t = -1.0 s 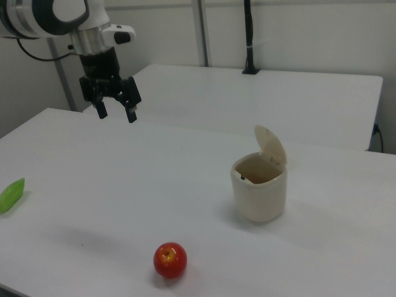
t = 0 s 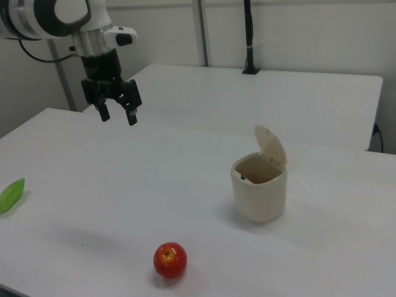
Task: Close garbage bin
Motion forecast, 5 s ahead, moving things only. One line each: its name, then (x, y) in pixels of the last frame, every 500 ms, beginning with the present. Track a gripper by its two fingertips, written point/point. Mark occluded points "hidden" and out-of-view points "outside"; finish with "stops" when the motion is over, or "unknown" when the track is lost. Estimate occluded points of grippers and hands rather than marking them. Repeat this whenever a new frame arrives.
cream garbage bin lid: (270, 145) (270, 145) (270, 145) (270, 145) (270, 145) (270, 146) (268, 147) (266, 149) (265, 152) (262, 159) (260, 165)
gripper: (135, 124)/(110, 121) (127, 127)/(120, 127) (133, 128)/(133, 128) (188, 128)/(188, 128) (241, 124)/(241, 124) (276, 117)/(276, 117) (286, 124)/(286, 124) (274, 127)/(273, 127) (263, 148)/(263, 147) (254, 166)/(254, 166) (252, 172)/(252, 172)

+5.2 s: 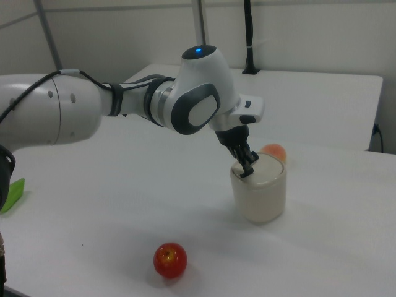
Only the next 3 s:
gripper: (252, 173)/(252, 173) (252, 173)/(252, 173) (234, 156)/(234, 156) (180, 132)/(180, 132) (124, 127)/(124, 127) (122, 126)/(116, 125) (130, 124)/(104, 121)

